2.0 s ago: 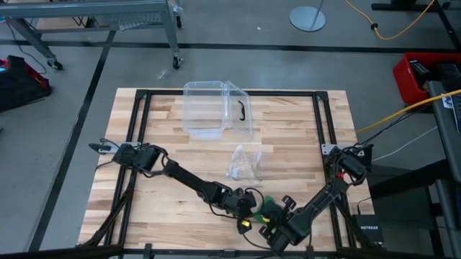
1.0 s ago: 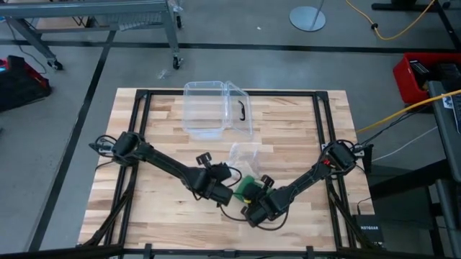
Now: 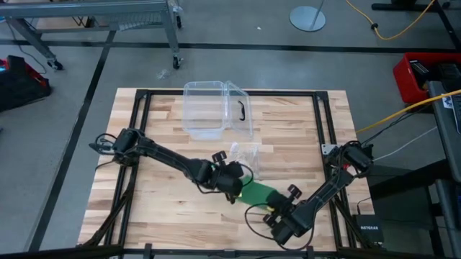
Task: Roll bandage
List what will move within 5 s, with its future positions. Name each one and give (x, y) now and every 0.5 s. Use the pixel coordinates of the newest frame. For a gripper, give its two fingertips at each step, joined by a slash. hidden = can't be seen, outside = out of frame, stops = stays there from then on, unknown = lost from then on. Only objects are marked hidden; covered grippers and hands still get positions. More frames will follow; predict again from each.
green bandage: (257, 194) (256, 194) (255, 196) (258, 199) (261, 202) (263, 204) stops
robot's left gripper: (237, 172)/(237, 172) (237, 173)/(237, 173) (235, 176)/(235, 176) (238, 186)/(238, 186) (247, 196)/(247, 196) (250, 192)/(250, 192) (252, 197)/(252, 197) (253, 197)/(253, 197) (254, 192)/(254, 192) (256, 199)/(256, 199) (258, 195)/(258, 195)
robot's right gripper: (274, 199)/(274, 199) (272, 202)/(272, 202) (276, 209)/(276, 208) (278, 215)/(279, 215) (278, 215)/(278, 215) (279, 217)/(279, 217) (279, 218)/(279, 218) (280, 218)/(280, 218) (279, 218)/(279, 218) (274, 217)/(274, 217) (274, 210)/(275, 210)

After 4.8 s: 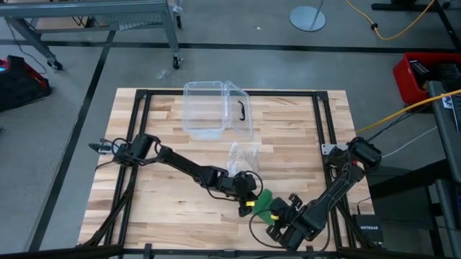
green bandage: (265, 206) (262, 204) (254, 202) (244, 199) (240, 198) (243, 201) (248, 204) (250, 204) (256, 206) (256, 205) (261, 211)
robot's left gripper: (257, 198)/(257, 198) (253, 191)/(253, 191) (251, 198)/(251, 198) (235, 196)/(235, 196) (222, 185)/(222, 185) (232, 189)/(232, 189) (235, 196)/(235, 196) (239, 199)/(239, 199) (250, 205)/(250, 205) (242, 189)/(242, 189) (250, 207)/(250, 207)
robot's right gripper: (272, 214)/(273, 213) (272, 207)/(272, 207) (259, 203)/(259, 203) (248, 199)/(248, 199) (247, 198)/(247, 197) (258, 206)/(258, 206) (260, 208)/(260, 208) (268, 207)/(269, 207) (278, 213)/(278, 212) stops

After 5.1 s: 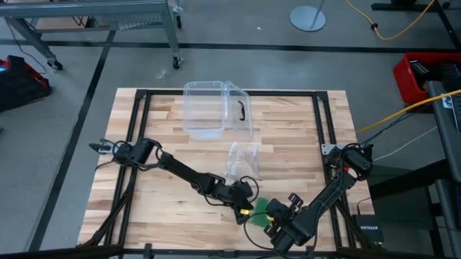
green bandage: (262, 212) (271, 216) (276, 217) stops
robot's left gripper: (254, 208)/(254, 208) (260, 213)/(260, 213) (261, 210)/(261, 212) (261, 208)/(260, 215) (246, 204)/(246, 209) (241, 202)/(240, 208) (237, 197)/(236, 204) (225, 173)/(226, 178) (224, 161)/(225, 164) (219, 155)/(220, 157) (202, 146)/(202, 148)
robot's right gripper: (276, 211)/(276, 211) (278, 211)/(279, 211) (295, 210)/(295, 210) (286, 228)/(286, 227) (285, 223)/(285, 223) (287, 227)/(288, 226) (285, 231)/(289, 227) (283, 234)/(289, 228) stops

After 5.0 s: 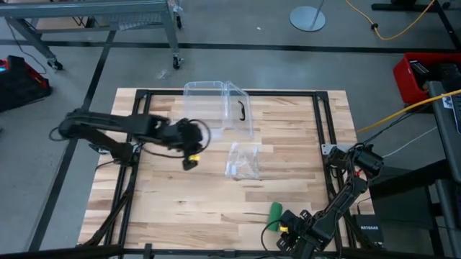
robot's left gripper: (202, 146)/(202, 148) (198, 158)/(199, 160) (211, 164)/(212, 165) (222, 164)/(223, 165) (225, 162)/(226, 163) (227, 159)/(227, 160) (225, 163)/(226, 164) (228, 163)/(231, 167) (231, 162)/(233, 165) stops

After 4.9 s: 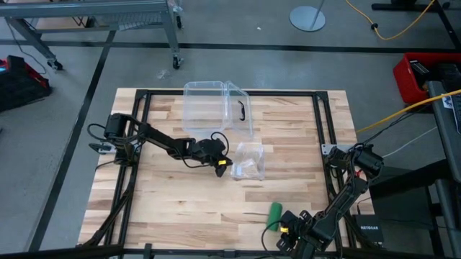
clear plastic bag: (249, 162) (249, 162) (249, 162) (253, 163) (255, 164) (256, 165) (258, 166) (261, 167) (264, 168) (267, 168) (268, 167)
robot's left gripper: (232, 162)/(233, 164) (233, 161)/(235, 164) (234, 162)/(236, 165) (239, 163)/(239, 165) (239, 163)/(240, 165) (240, 163)/(242, 167) (244, 164)/(244, 166) (243, 165)/(244, 169) (247, 168)/(248, 171) (254, 171)/(255, 174) (257, 173)/(257, 173)

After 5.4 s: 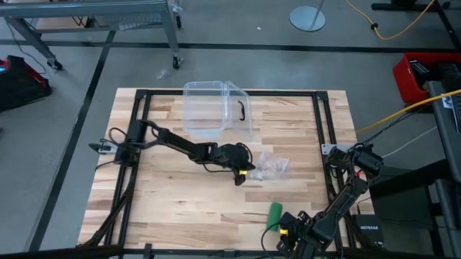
green bandage: (274, 217) (273, 214) (268, 211) (264, 209) (263, 209) stops
clear plastic bag: (269, 167) (243, 149) (226, 153) (214, 172) (205, 185) (206, 184) (208, 182) (213, 185) (215, 187) stops
robot's left gripper: (255, 167)/(255, 167) (225, 149)/(225, 149) (204, 159)/(204, 159) (200, 171)/(200, 171) (182, 185)/(182, 185) (190, 186)/(190, 186) (192, 187)/(192, 187) (195, 191)/(195, 191) (196, 192)/(196, 192) stops
robot's right gripper: (281, 237)/(286, 230) (277, 231)/(283, 224) (269, 222)/(274, 215) (265, 217)/(270, 209) (238, 201)/(242, 193) (214, 181)/(216, 172) (216, 184)/(218, 176) (224, 188)/(226, 180) (229, 193)/(231, 185) (230, 195)/(232, 186) (230, 198)/(230, 195)

